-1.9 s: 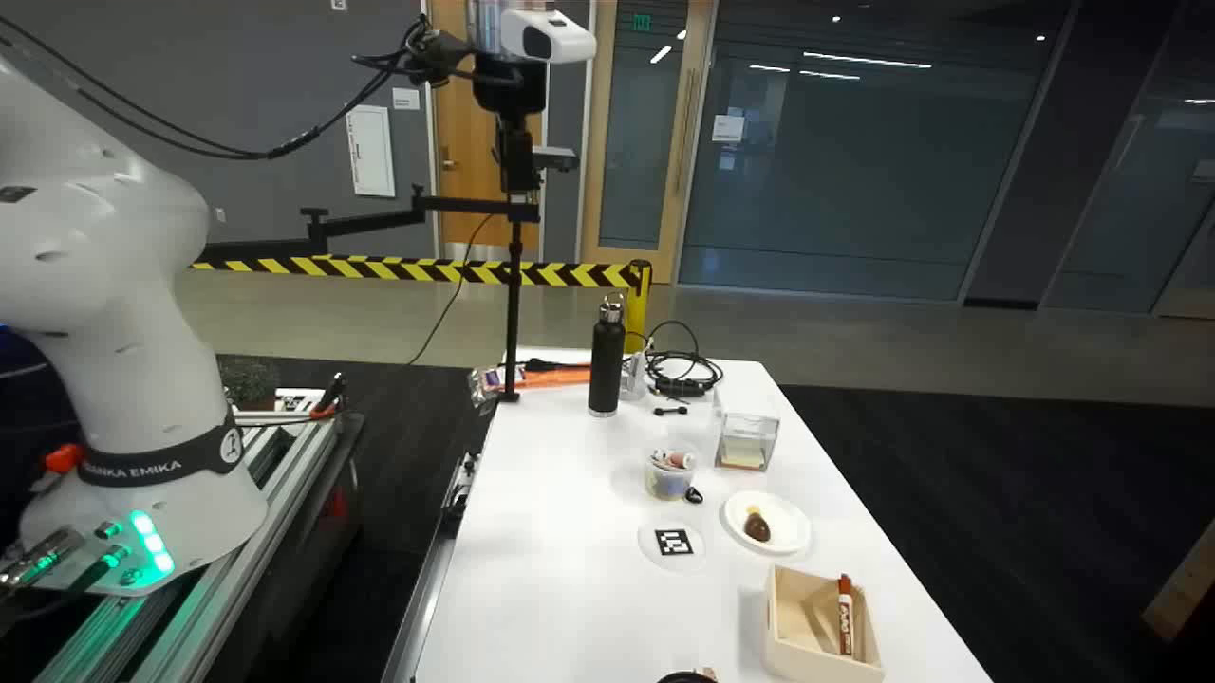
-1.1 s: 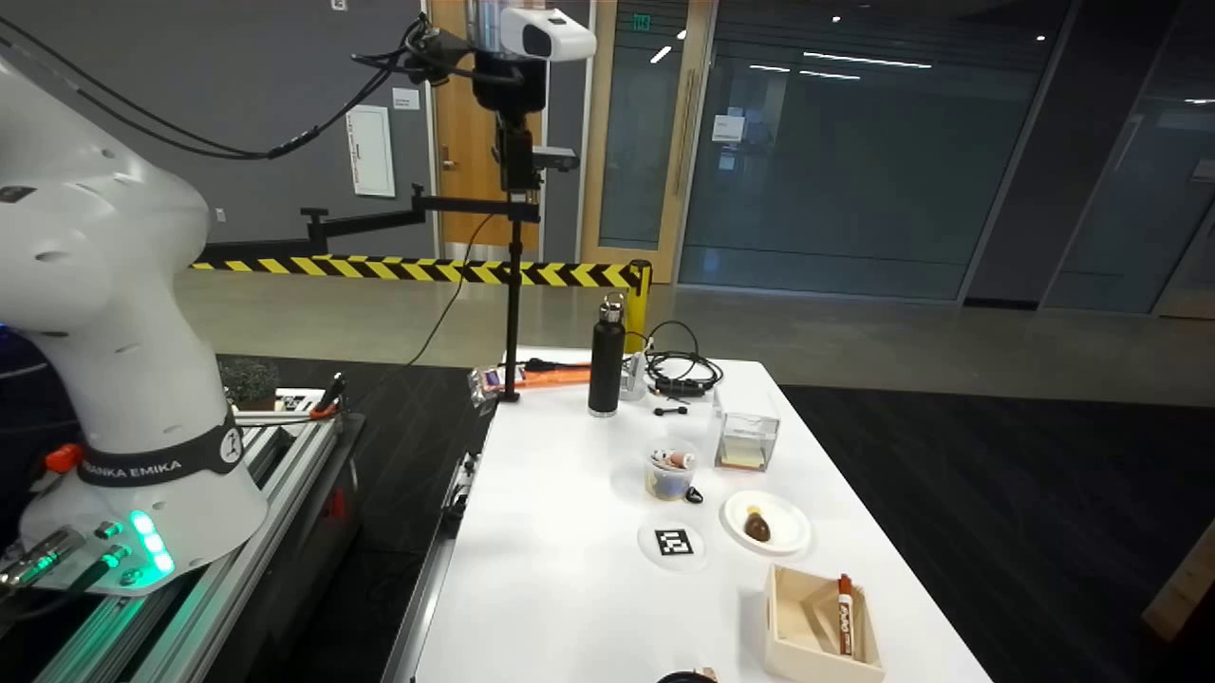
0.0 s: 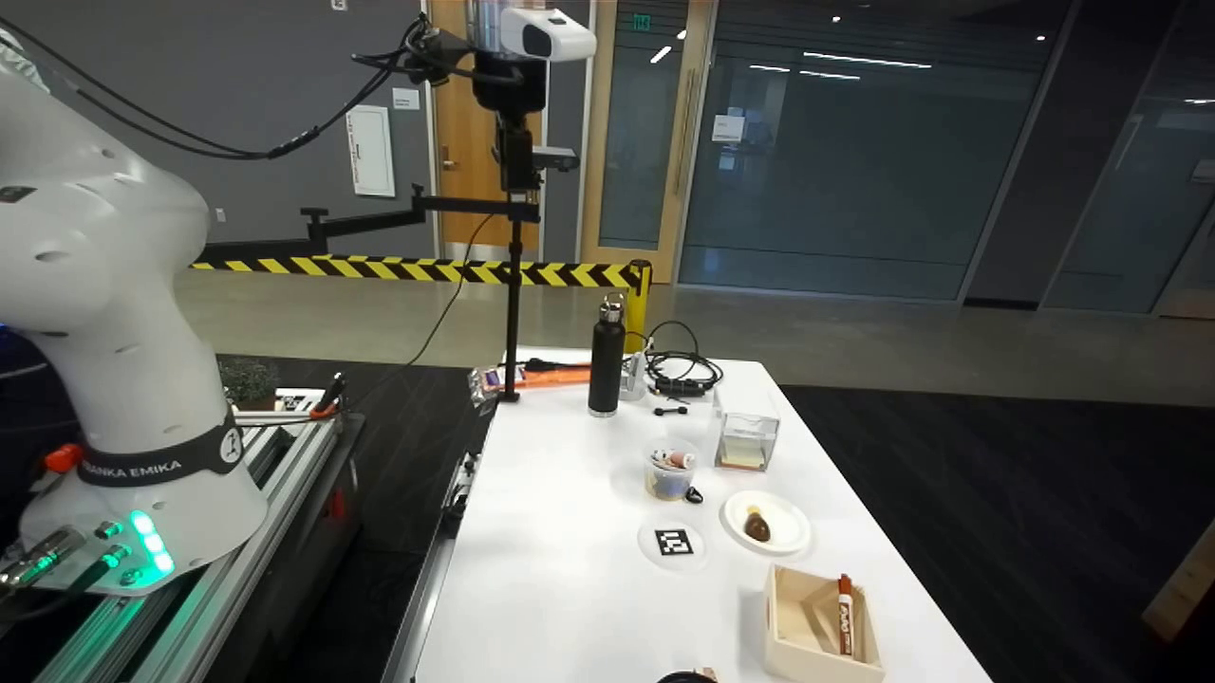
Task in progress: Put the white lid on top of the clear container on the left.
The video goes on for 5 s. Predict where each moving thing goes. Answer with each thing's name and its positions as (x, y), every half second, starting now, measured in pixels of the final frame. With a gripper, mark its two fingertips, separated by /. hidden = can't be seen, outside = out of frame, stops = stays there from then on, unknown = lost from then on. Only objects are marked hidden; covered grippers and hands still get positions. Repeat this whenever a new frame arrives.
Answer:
gripper: (519, 220)/(513, 194) (520, 221)/(513, 196) (556, 225)/(543, 202) (609, 276)/(588, 253) (646, 334)/(619, 310) (673, 365)/(644, 339) (678, 421)/(653, 390) (664, 468)/(645, 432) (662, 472)/(646, 436) (670, 499)/(653, 462) (707, 535)/(689, 495)

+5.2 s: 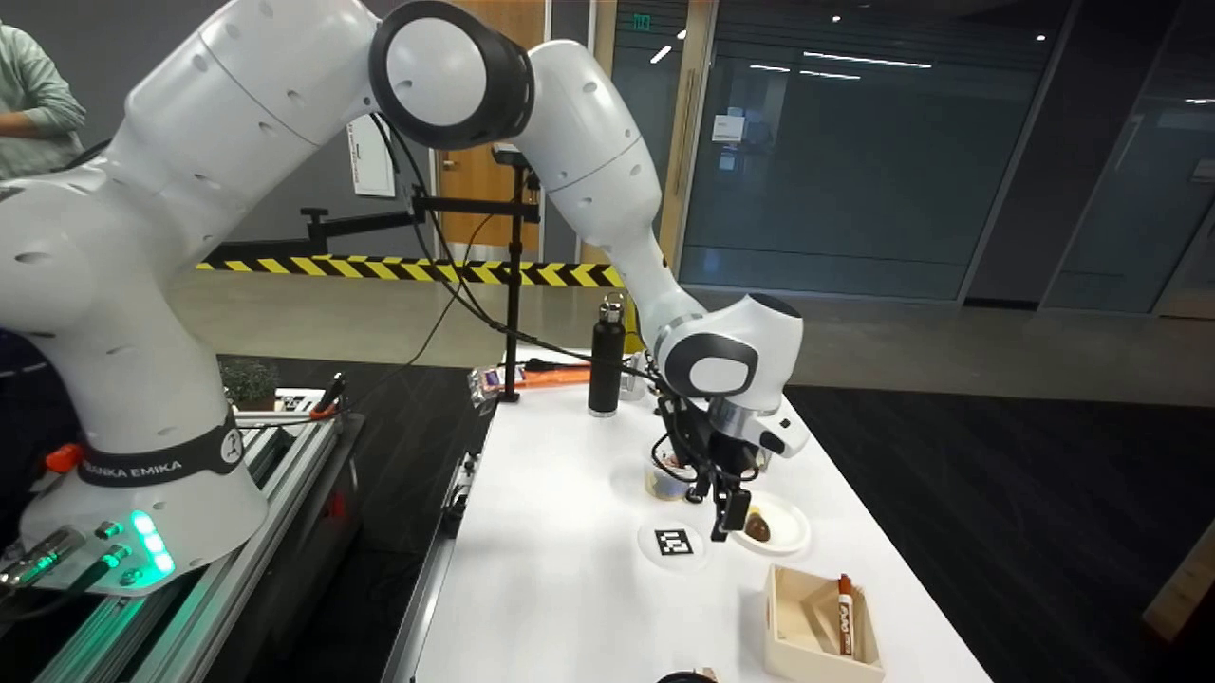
gripper: (718, 539)/(702, 499) (712, 554)/(701, 510) (688, 580)/(681, 535) (698, 593)/(692, 546) (687, 578)/(681, 534) (679, 597)/(674, 551) (707, 579)/(699, 534) (693, 590)/(686, 545) (693, 593)/(686, 548) (685, 563)/(680, 523) (687, 554)/(683, 523)

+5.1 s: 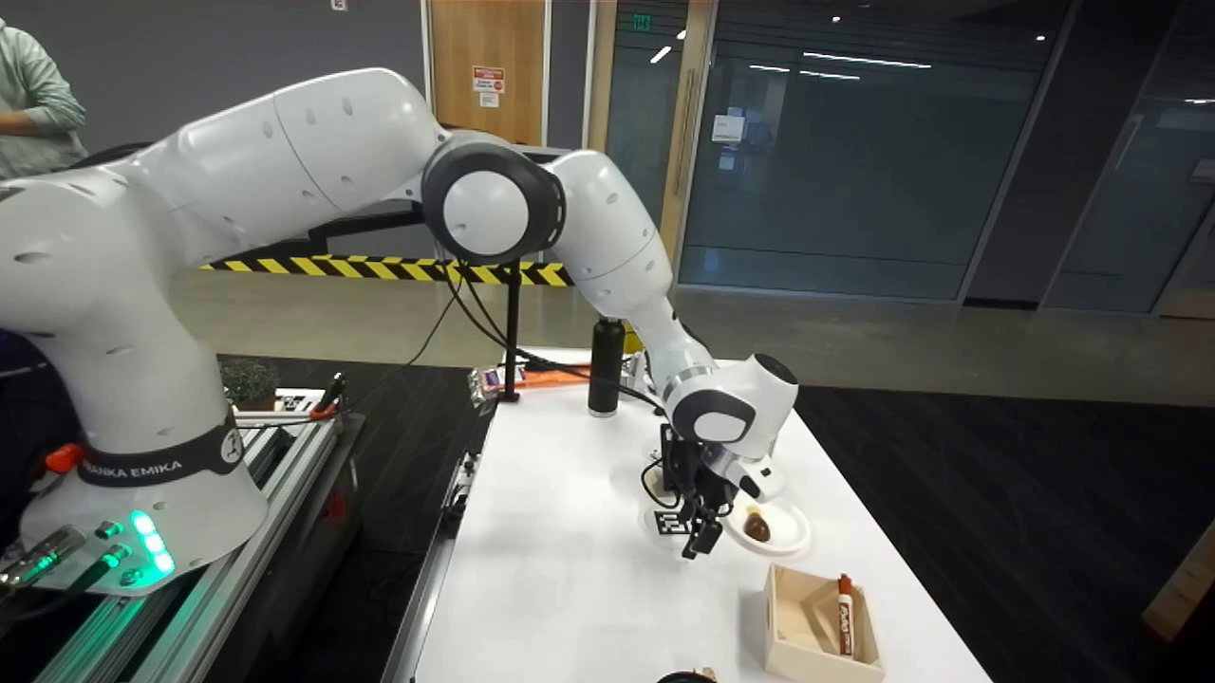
white lid with black marker tag: (672, 522) (672, 522) (674, 531) (682, 531) (693, 533) (725, 521) (691, 478) (658, 451) (650, 442) (655, 440) (660, 444)
gripper: (689, 557)/(684, 523) (689, 571)/(685, 531) (687, 568)/(685, 546) (683, 565)/(683, 561) (692, 569)/(692, 569) (729, 566)/(729, 566) (698, 518)/(698, 518) (663, 486)/(663, 486) (656, 478)/(656, 478) (665, 474)/(665, 474) (670, 476)/(670, 476)

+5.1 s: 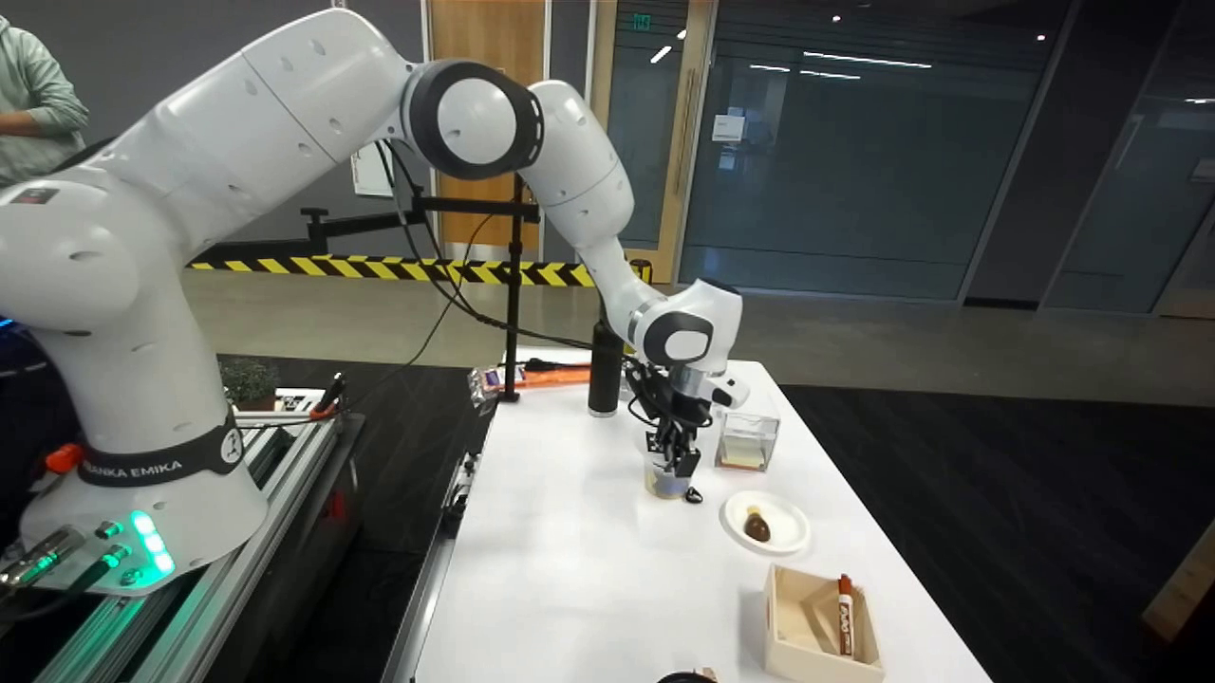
gripper: (670, 477)/(670, 477) (673, 478)/(673, 478) (679, 479)/(675, 473) (690, 482)/(673, 461) (702, 480)/(679, 454) (713, 462)/(689, 437) (694, 440)/(670, 417) (698, 459)/(676, 433) (726, 488)/(704, 458) (749, 514)/(724, 482) (760, 511)/(732, 480)

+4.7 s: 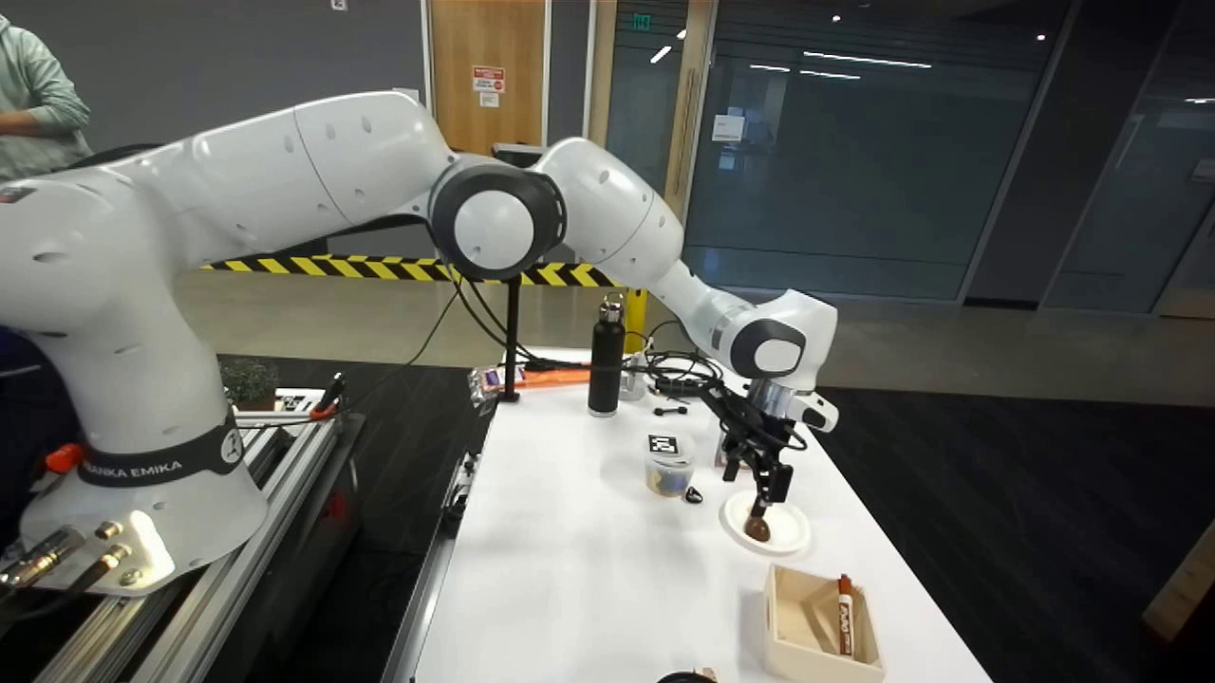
gripper: (757, 516)/(731, 484) (757, 508)/(729, 476) (747, 501)/(719, 471) (727, 489)/(700, 464) (738, 495)/(710, 471) (732, 471)/(704, 447) (691, 469)/(666, 443) (670, 470)/(645, 444) stops

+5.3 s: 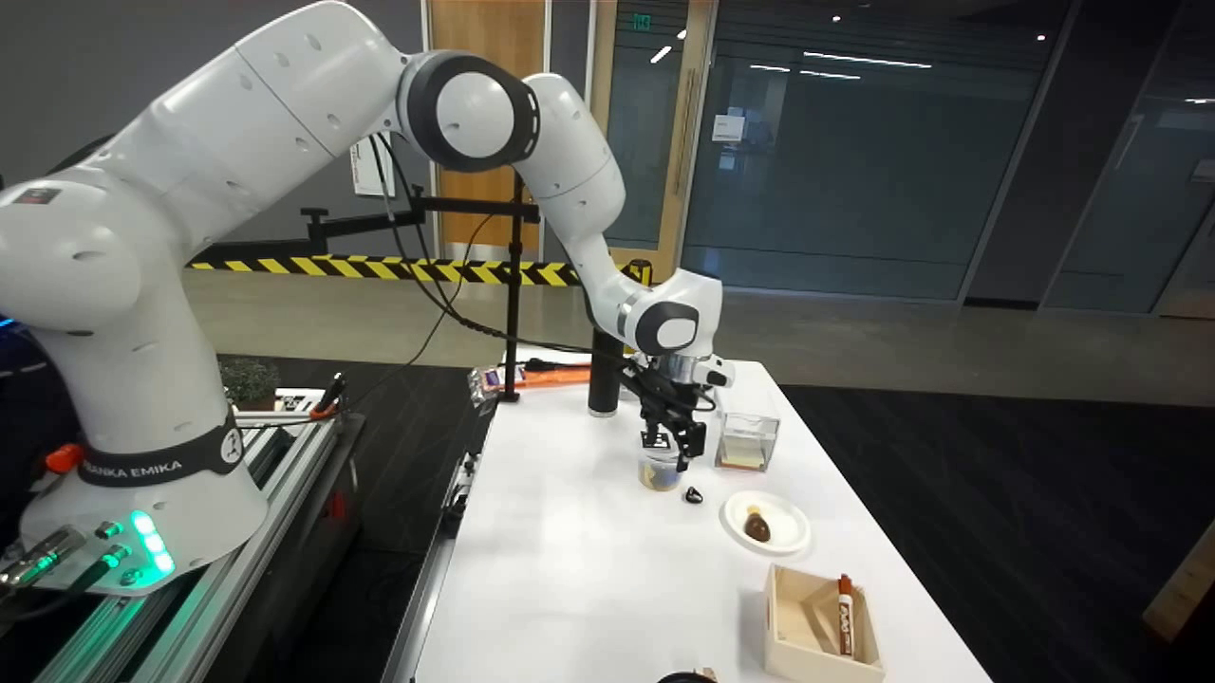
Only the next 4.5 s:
gripper: (682, 470)/(654, 446) (694, 474)/(669, 454) (695, 474)/(674, 457) (699, 475)/(674, 455) (692, 470)/(684, 463) (692, 466)/(689, 463) (698, 473)/(684, 462) (708, 477)/(679, 454) (712, 477)/(681, 454) (714, 452)/(682, 432)

